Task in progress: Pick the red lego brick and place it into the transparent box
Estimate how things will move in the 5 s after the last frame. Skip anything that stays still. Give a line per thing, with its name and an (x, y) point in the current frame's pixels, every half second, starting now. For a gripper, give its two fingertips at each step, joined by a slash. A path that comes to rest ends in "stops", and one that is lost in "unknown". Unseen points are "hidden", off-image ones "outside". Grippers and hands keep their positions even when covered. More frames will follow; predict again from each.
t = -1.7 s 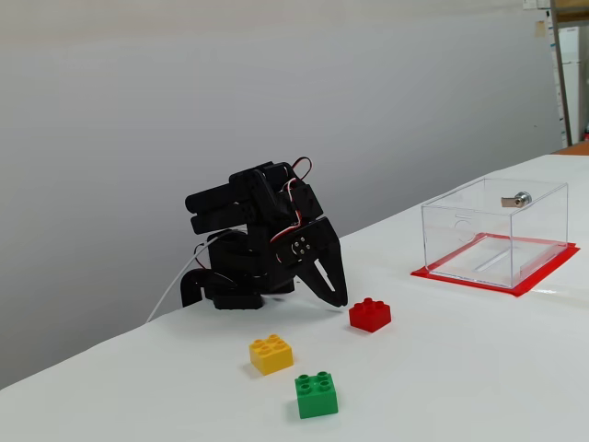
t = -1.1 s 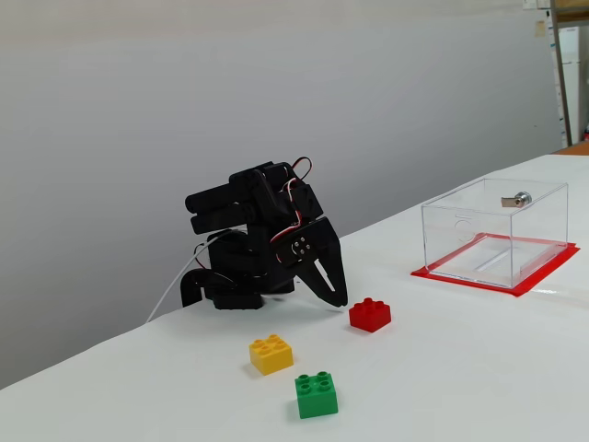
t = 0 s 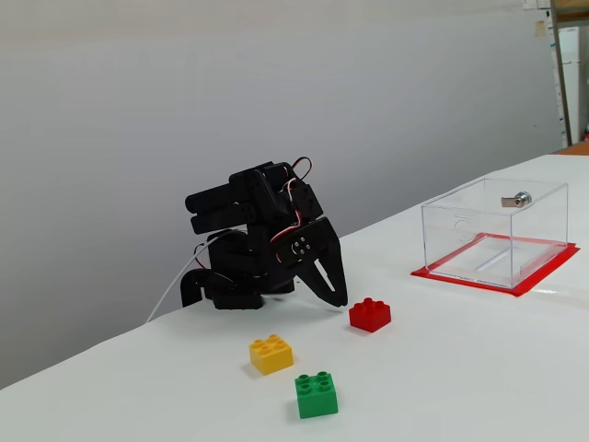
black robot gripper: (339, 306)/(345, 304) (339, 306)/(345, 304) (339, 306)/(345, 304) (339, 305)/(345, 304) (340, 299)/(346, 297) (345, 285)/(351, 283) (356, 278)/(362, 276) (357, 289)/(370, 282) (338, 306)/(372, 289) (328, 315)/(378, 294) (334, 321)/(381, 298)

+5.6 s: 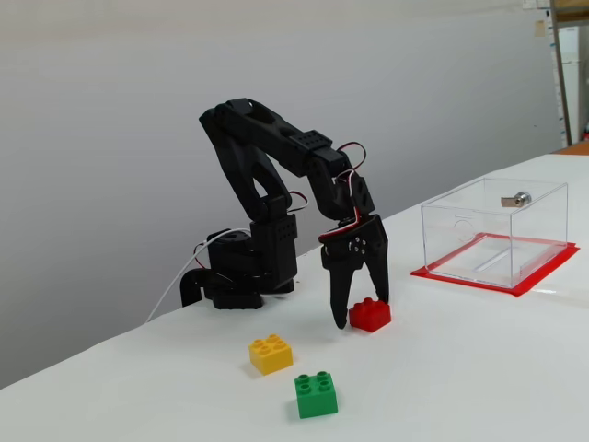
red lego brick: (370, 315) (370, 315) (376, 303) (384, 289) (391, 274) (400, 233) (413, 192) (441, 157) (459, 151) (473, 159) (484, 168)
black robot gripper: (341, 328)/(385, 303) (342, 330)/(385, 305) (352, 318)/(389, 295) (364, 303)/(394, 281) (376, 288)/(399, 268) (387, 247)/(406, 227) (404, 205)/(419, 185) (440, 169)/(444, 155) (462, 162)/(461, 150) (477, 170)/(474, 158) (489, 179)/(485, 167)

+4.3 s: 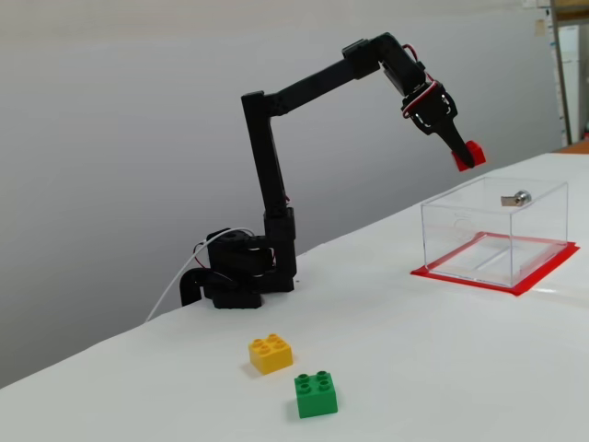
red lego brick: (468, 156) (479, 164) (490, 173) (498, 194) (512, 238) (515, 247) stops
black robot gripper: (472, 167)/(469, 155) (484, 175)/(480, 163) (496, 184)/(491, 172) (499, 189)/(492, 175) (498, 196)/(488, 178) (496, 175)/(490, 165) (469, 138)/(468, 133) (435, 105)/(438, 102) (397, 109)/(401, 106) (377, 155)/(382, 152) (357, 202)/(363, 199)

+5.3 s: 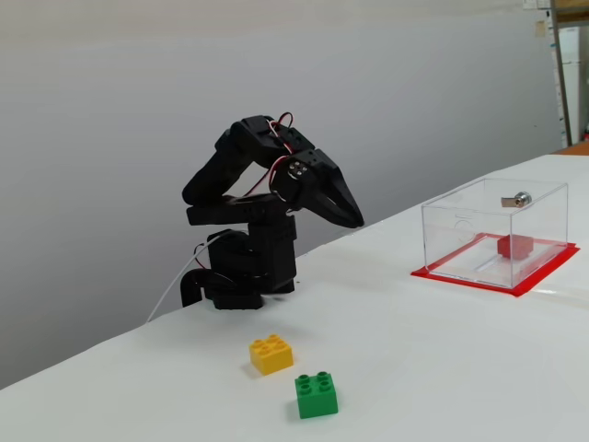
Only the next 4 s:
black robot gripper: (357, 227)/(363, 224) (365, 264)/(371, 262) (364, 289)/(370, 286) (365, 289)/(371, 286) (362, 291)/(367, 289) (339, 306)/(344, 304) stops

